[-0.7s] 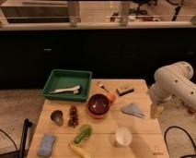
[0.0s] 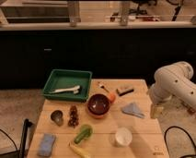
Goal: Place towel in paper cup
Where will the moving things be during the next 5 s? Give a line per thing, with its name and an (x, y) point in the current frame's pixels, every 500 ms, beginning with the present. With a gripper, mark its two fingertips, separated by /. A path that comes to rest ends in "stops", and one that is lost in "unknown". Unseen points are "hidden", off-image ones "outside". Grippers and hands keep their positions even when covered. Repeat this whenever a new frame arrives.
robot's right gripper: (153, 115)/(147, 93) (153, 115)/(147, 93) (151, 115)/(145, 93) (147, 114)/(140, 93) (145, 114)/(136, 94) (145, 115)/(135, 96) (145, 116)/(134, 98) (144, 118)/(134, 100) (144, 119)/(134, 101) (145, 119)/(134, 102) (145, 121)/(135, 103)

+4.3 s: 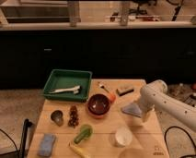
robot's right gripper: (144, 119)/(134, 101) (145, 120)/(134, 102) (146, 122)/(135, 104) (146, 121)/(135, 104) (143, 119)/(134, 102) (142, 118)/(133, 101) (138, 113)/(135, 107) (137, 110)/(136, 109) (137, 110)/(136, 108) (139, 110)/(138, 109) (141, 110)/(140, 109)

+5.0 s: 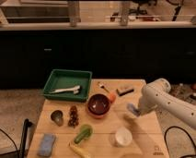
folded blue-gray towel: (134, 110) (134, 112) (134, 114) (133, 116) (133, 118) (132, 120) (132, 122) (131, 124) (131, 126) (130, 128) (130, 130)
robot's right gripper: (141, 110)/(140, 109) (143, 112)/(142, 111) (144, 116)/(143, 115) (143, 119)/(142, 118) (141, 121)/(141, 120) (141, 123)/(139, 122) (139, 124)/(138, 123) (139, 125)/(138, 124) stops

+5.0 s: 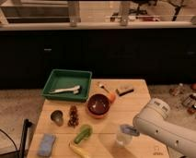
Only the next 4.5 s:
folded blue-gray towel: (130, 130) (129, 131) (128, 131) (127, 131) (126, 132) (126, 132) (125, 132) (124, 133) (123, 133) (122, 133)
robot's right gripper: (139, 126)/(138, 125) (139, 126)/(138, 125) (139, 126)/(137, 126) (139, 126)/(137, 126) (138, 127)/(137, 126) (138, 127)/(136, 126) (137, 127)/(135, 126) (137, 127)/(132, 126) (133, 126)/(129, 125) (132, 126)/(127, 125)

